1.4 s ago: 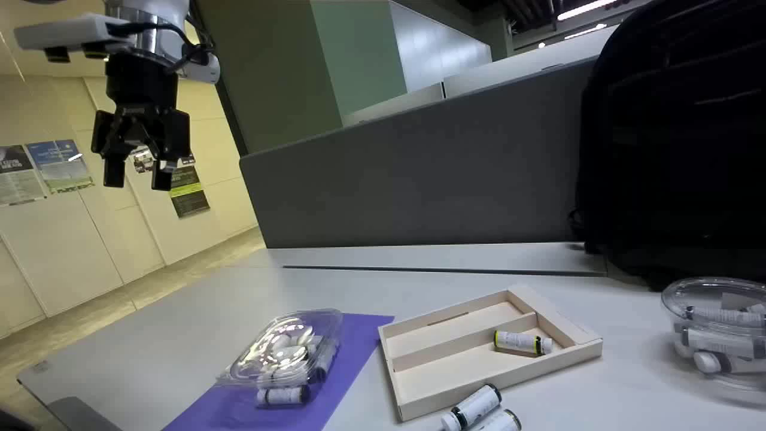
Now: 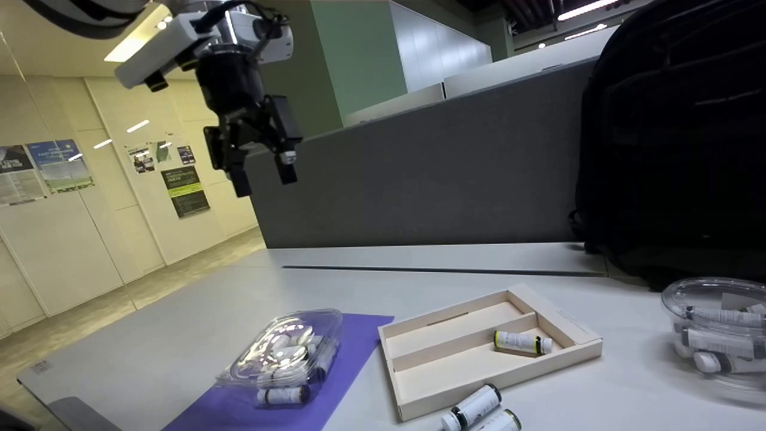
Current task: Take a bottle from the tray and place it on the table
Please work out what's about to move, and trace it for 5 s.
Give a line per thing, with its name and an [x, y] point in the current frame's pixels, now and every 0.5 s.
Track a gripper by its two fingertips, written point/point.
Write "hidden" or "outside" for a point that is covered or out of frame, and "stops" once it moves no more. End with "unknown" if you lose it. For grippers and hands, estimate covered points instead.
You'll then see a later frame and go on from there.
gripper: [284, 184]/[241, 196] [372, 180]/[323, 194] [382, 182]/[328, 198] [511, 181]/[423, 206] [562, 173]/[478, 199] [583, 169]/[519, 204] [546, 235]/[506, 258] [549, 245]/[515, 271] [537, 277]/[505, 313] [524, 315]/[486, 351] [523, 326]/[480, 358]

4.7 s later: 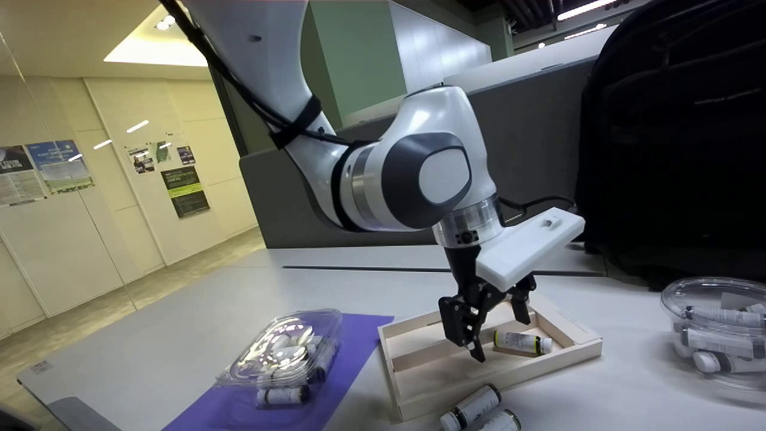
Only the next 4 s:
small white bottle with yellow band: [522, 342] [522, 342] [522, 342] [522, 342] [522, 342] [529, 342] [519, 320] [521, 352] [543, 408]
gripper: [521, 322]/[482, 357] [526, 328]/[482, 359] [549, 327]/[503, 357] [546, 326]/[503, 353] [534, 339]/[503, 360] [527, 338]/[516, 346] [519, 314]/[507, 323] [520, 344]/[504, 353] [545, 396]/[524, 404]

